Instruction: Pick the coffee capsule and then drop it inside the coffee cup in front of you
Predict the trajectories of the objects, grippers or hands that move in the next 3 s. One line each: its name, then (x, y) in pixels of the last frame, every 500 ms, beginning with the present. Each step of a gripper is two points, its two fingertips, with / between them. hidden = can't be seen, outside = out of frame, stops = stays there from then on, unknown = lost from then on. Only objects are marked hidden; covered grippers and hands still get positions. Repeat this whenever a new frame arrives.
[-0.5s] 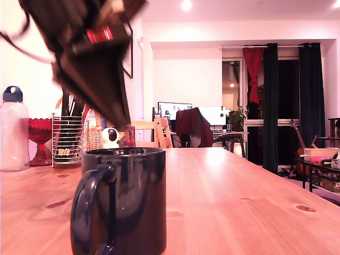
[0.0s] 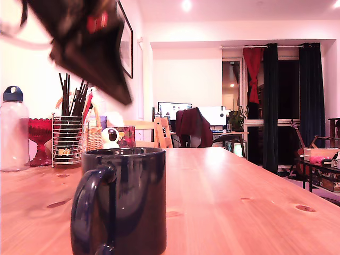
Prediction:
black robot gripper: (126, 105)/(131, 102) (100, 127)/(103, 123) (72, 138)/(76, 135) (37, 156)/(40, 152) (8, 181)/(12, 178) outside outside

